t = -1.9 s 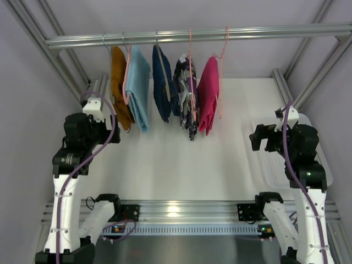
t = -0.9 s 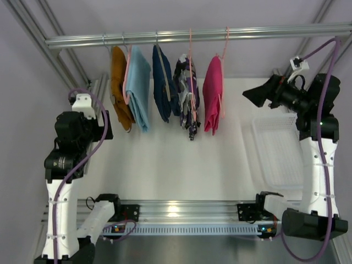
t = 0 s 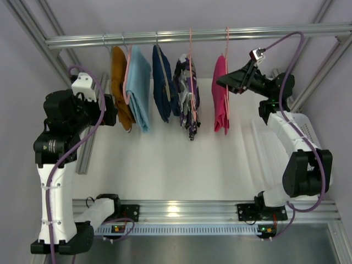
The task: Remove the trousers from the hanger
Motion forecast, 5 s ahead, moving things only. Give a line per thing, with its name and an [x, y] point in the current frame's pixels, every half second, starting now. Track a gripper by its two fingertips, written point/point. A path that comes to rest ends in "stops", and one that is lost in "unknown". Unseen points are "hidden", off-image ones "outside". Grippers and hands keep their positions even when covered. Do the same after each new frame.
magenta trousers: [220, 94] [210, 91] [221, 80] [225, 99] [233, 97] [231, 101] [230, 103] [230, 100] [227, 98] [224, 99] [227, 99]
pink wire hanger: [227, 77] [224, 75] [231, 66] [240, 85] [245, 92] [244, 95] [242, 97] [241, 97] [237, 94] [234, 90] [236, 89]
robot's left gripper: [93, 107]/[117, 110] [95, 99]/[118, 102] [100, 91]/[123, 94] [127, 74]/[141, 84] [193, 75]/[200, 87] [231, 87]/[238, 91] [246, 85]/[251, 85] [254, 89]/[254, 89] [248, 85]/[248, 85] [246, 78]/[246, 78] [247, 74]/[247, 74]
robot's right gripper: [218, 78]/[216, 81] [217, 82]/[217, 82] [225, 71]/[224, 72] [235, 91]/[235, 91] [239, 104]/[239, 104] [237, 104]/[237, 104] [234, 106]/[234, 106] [233, 108]/[233, 108] [253, 99]/[258, 98] [254, 117]/[268, 111] [233, 128]/[248, 119]

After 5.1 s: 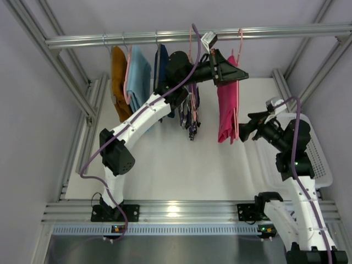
magenta trousers: [228, 100] [222, 98] [226, 97] [232, 98] [244, 106] [271, 105] [312, 129] [296, 150] [281, 156] stops
pink wire hanger: [237, 88] [235, 87] [237, 87] [238, 91] [237, 103] [230, 105] [228, 106] [225, 99] [225, 97] [230, 105] [237, 105]
robot's left gripper: [248, 74]/[248, 74] [248, 73]/[248, 73] [248, 73]/[248, 73] [251, 75]/[251, 75] [247, 91]/[247, 91] [240, 102]/[240, 102] [238, 100]/[238, 100] [234, 90]/[234, 90] [233, 89]/[233, 89] [240, 100]/[240, 100] [249, 100]/[249, 100]
robot's right gripper: [233, 123]/[248, 114] [228, 117]/[243, 108] [232, 108]/[244, 104] [236, 102]/[237, 102] [252, 100]/[253, 99] [301, 90]/[302, 90] [340, 110]/[342, 110] [300, 135]/[304, 134] [285, 121]/[315, 118] [249, 134]/[266, 122] [232, 127]/[238, 123]

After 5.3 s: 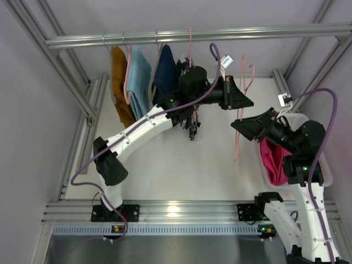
pink wire hanger: [241, 106] [247, 109] [255, 106] [271, 87] [287, 63] [291, 69] [286, 69] [287, 70] stops
robot's left gripper: [253, 103]/[253, 103] [240, 100]/[252, 103] [217, 93]/[229, 104] [207, 89]/[219, 104] [201, 85]/[215, 101] [194, 81]/[209, 94] [181, 76]/[195, 82] [159, 63]/[173, 69] [128, 54]/[143, 56] stops
robot's right gripper: [232, 122]/[235, 120] [239, 122]/[240, 122] [249, 121]/[249, 121] [267, 89]/[267, 90] [282, 69]/[282, 69] [288, 73]/[288, 74] [289, 76]/[290, 90] [315, 65]/[328, 72] [218, 79]/[222, 80] [186, 84]/[188, 89] [182, 85]/[182, 87]

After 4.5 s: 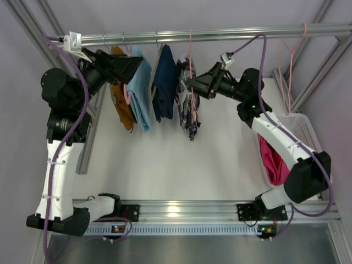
purple camouflage trousers: [188, 96] [188, 96] [189, 97] [188, 84] [205, 91] [202, 104] [207, 110] [209, 110] [207, 109] [202, 99] [207, 100]
pink wire hanger: [192, 78] [192, 78] [193, 76] [196, 66] [212, 79] [214, 93] [218, 101] [219, 101] [216, 98] [215, 86] [217, 86]
robot's left gripper: [127, 55]/[141, 56] [128, 55]/[142, 56] [130, 55]/[144, 55] [133, 57]/[146, 57] [158, 68]/[165, 72] [205, 91]/[209, 93] [221, 93]/[224, 91] [230, 92]/[230, 92] [224, 91]/[224, 91] [224, 75]/[224, 75] [227, 76]/[227, 76]
robot's right gripper: [185, 83]/[187, 88] [182, 86]/[182, 87] [183, 83]/[183, 84] [187, 74]/[187, 75] [202, 89]/[202, 89] [206, 106]/[206, 106] [208, 111]/[208, 111] [209, 111]/[209, 111] [238, 110]/[252, 102] [225, 130]/[241, 120] [207, 127]/[222, 114]

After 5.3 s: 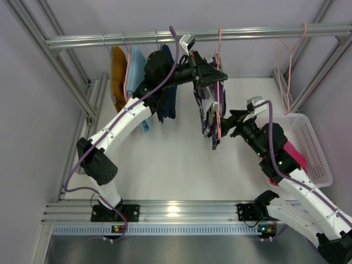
purple camouflage trousers: [210, 100] [205, 97] [203, 96] [206, 98] [211, 95] [213, 94] [210, 95] [206, 97] [205, 97] [206, 96] [207, 93]
pink wire hanger: [218, 87] [218, 84] [217, 82] [219, 84] [221, 83] [220, 81] [219, 81] [218, 81] [218, 80] [219, 80] [221, 80]
robot's left gripper: [227, 76]/[227, 76] [227, 71]/[227, 71] [227, 70]/[227, 70] [229, 72]/[229, 72] [229, 71]/[229, 71] [227, 69]/[227, 69] [226, 68]/[226, 68] [227, 68]/[227, 68] [227, 68]/[227, 68] [228, 68]/[228, 68] [232, 68]/[232, 68]
robot's right gripper: [215, 117]/[230, 110] [219, 108]/[234, 102] [214, 108]/[231, 101] [213, 108]/[232, 100] [222, 104]/[234, 99] [227, 106]/[239, 101] [221, 106]/[235, 101] [219, 110]/[237, 102] [217, 109]/[234, 101] [216, 104]/[235, 97] [218, 97]/[238, 90]

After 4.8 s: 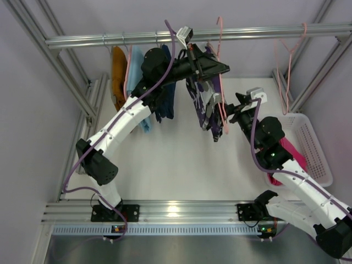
magenta trousers: [281, 156] [281, 156] [281, 156] [281, 156] [281, 156] [281, 156] [280, 156] [279, 155] [273, 155] stops
purple camouflage trousers: [205, 93] [210, 95] [215, 95] [225, 104] [252, 93] [297, 78] [319, 120] [309, 159] [288, 161] stops
pink wire hanger: [220, 79] [223, 80] [225, 84] [217, 97] [221, 95] [216, 105] [216, 104] [218, 99] [217, 96] [213, 98] [216, 99]
robot's left gripper: [229, 67]/[229, 67] [233, 69]/[233, 69] [234, 73]/[234, 73] [222, 90]/[222, 90] [221, 98]/[221, 98] [218, 104]/[218, 104] [218, 106]/[218, 106] [219, 99]/[219, 99] [219, 98]/[219, 98] [215, 98]/[215, 98] [223, 101]/[223, 101]
robot's right gripper: [218, 99]/[236, 93] [218, 95]/[235, 88] [225, 93]/[227, 92] [238, 89]/[240, 88] [266, 69]/[269, 68] [337, 52]/[341, 50] outside [304, 139]/[305, 138] [277, 144]/[300, 132] [262, 140]/[281, 125] [212, 123]/[219, 117]

